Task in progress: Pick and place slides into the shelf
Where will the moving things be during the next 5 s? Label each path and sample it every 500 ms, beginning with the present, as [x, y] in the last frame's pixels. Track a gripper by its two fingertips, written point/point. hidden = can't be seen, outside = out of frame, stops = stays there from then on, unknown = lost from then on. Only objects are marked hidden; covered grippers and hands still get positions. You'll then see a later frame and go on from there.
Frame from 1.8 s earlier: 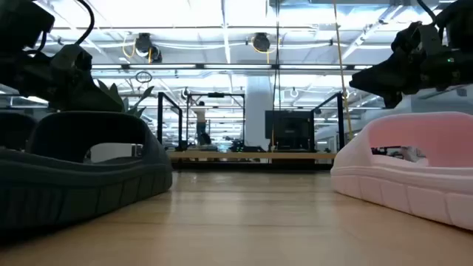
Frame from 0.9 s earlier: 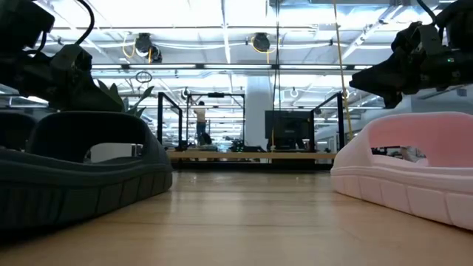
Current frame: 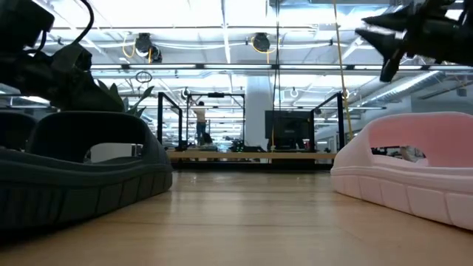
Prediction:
robot's left gripper: [123, 111]/[124, 107] [133, 72]/[133, 66] [131, 41]/[128, 33] [122, 28]/[116, 18] [128, 38]/[125, 27] [127, 40]/[123, 30] [126, 64]/[123, 55] [126, 65]/[123, 56] [125, 68]/[122, 59] [123, 67]/[120, 57] [123, 66]/[119, 56]
robot's right gripper: [359, 26]/[355, 36] outside outside outside outside outside outside outside outside outside outside

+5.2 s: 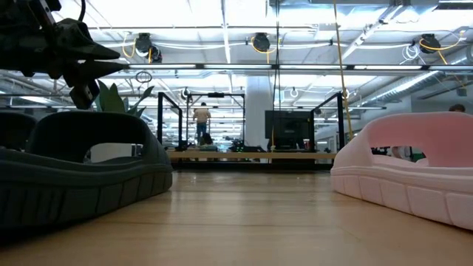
robot's left gripper: [123, 66]/[119, 56] [123, 66]/[119, 56] [124, 67]/[120, 57] [124, 67]/[120, 57] [125, 62]/[122, 52] [126, 63]/[123, 53] [128, 63]/[125, 54] [129, 53]/[125, 44] [129, 55]/[127, 46] stops

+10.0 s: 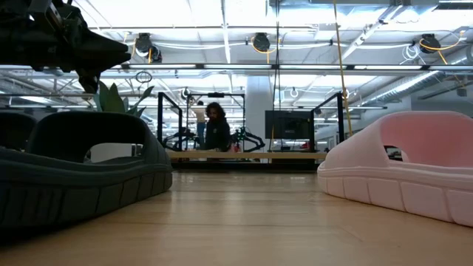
robot's right gripper: outside outside outside outside outside outside [430, 137]/[436, 138] [415, 133]/[415, 133] [436, 99]/[438, 103] [426, 95]/[437, 112] [387, 131]/[402, 151]

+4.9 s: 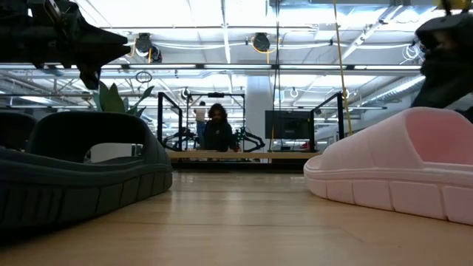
pink slide sandal: hidden [374, 140] [345, 48] [305, 13] [268, 52] [276, 61] [282, 82] [288, 101] [292, 114] [296, 126] [300, 137]
robot's left gripper: [130, 48]/[127, 40] [130, 48]/[127, 40] [130, 39]/[126, 30] [130, 34]/[127, 26] [130, 35]/[127, 29] [130, 35]/[127, 30] [130, 35]/[127, 30] [131, 38]/[129, 33] [131, 39]/[129, 33] [131, 44]/[130, 38] [132, 46]/[130, 41]
robot's right gripper: [400, 129]/[416, 150] [360, 112]/[361, 114] [334, 10]/[334, 10] [279, 0]/[279, 0] [260, 37]/[260, 37] [265, 48]/[265, 48] [265, 74]/[265, 74] [280, 98]/[280, 98] [284, 110]/[285, 110] [287, 125]/[287, 125] [292, 127]/[292, 127]

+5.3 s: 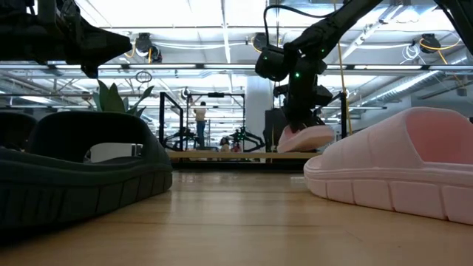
pink slide sandal: [305, 138] [306, 138] [305, 139] [304, 140] [300, 141] [293, 140] [292, 141] [292, 141] [292, 141] [303, 139] [303, 139]
robot's right gripper: [294, 129]/[294, 129] [294, 129]/[294, 129] [289, 130]/[290, 130] [286, 131]/[288, 133] [281, 125]/[285, 131] [281, 126]/[285, 132] [282, 127]/[286, 132] [285, 130]/[286, 130] [286, 129]/[286, 130] [292, 124]/[292, 124] [293, 124]/[294, 125]

